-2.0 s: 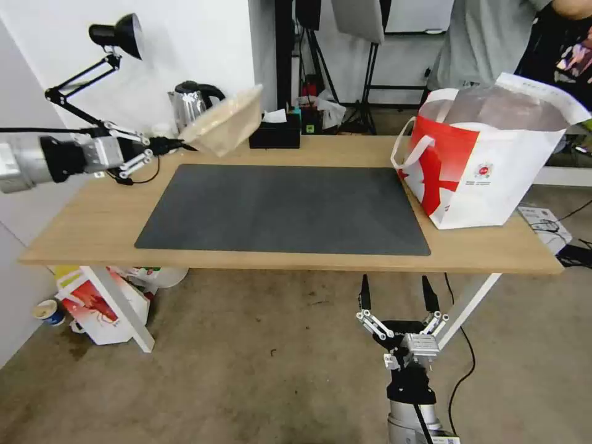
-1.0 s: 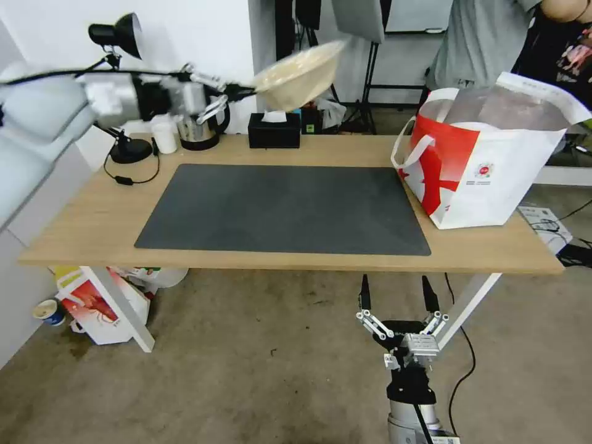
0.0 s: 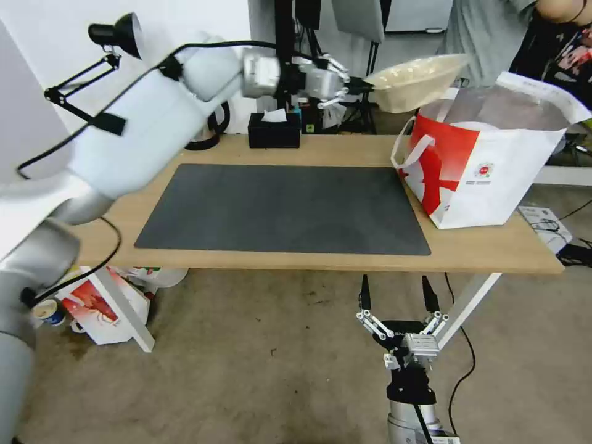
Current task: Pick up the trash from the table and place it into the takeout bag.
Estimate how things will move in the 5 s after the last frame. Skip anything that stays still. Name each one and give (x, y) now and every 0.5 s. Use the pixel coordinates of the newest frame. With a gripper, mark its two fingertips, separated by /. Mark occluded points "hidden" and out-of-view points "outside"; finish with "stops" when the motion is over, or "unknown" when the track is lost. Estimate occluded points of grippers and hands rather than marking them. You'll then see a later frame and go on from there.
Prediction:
beige disposable bowl: (416, 83) (444, 87) (473, 92) (482, 100) (478, 103) (473, 105) (465, 108) (458, 114) (456, 118) stops
robot's left gripper: (369, 88)/(369, 88) (415, 89)/(415, 89) (435, 90)/(435, 91) (446, 98)/(446, 98) (434, 107)/(434, 108) (433, 102)/(423, 125) (436, 79)/(414, 127) (440, 68)/(417, 118) (432, 51)/(410, 104) outside/(375, 28) outside/(330, 20)

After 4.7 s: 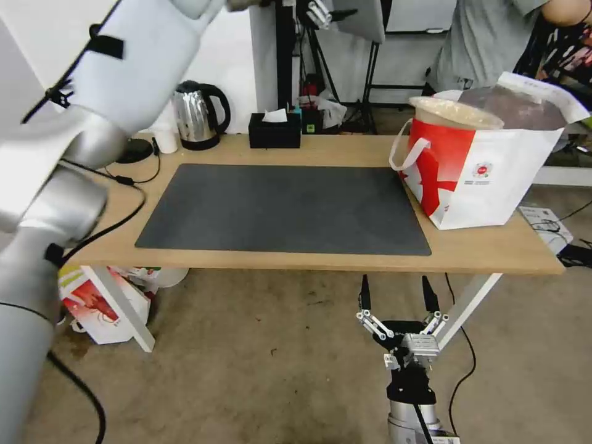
robot's left gripper: outside/(355, 8) outside/(308, 43) (274, 37)/(296, 83) (228, 55)/(259, 93) (145, 75)/(189, 105) (115, 97)/(164, 119) (98, 122)/(151, 134) (91, 187)/(144, 186) (89, 227)/(144, 223) (109, 258)/(161, 255) (119, 270)/(172, 272)

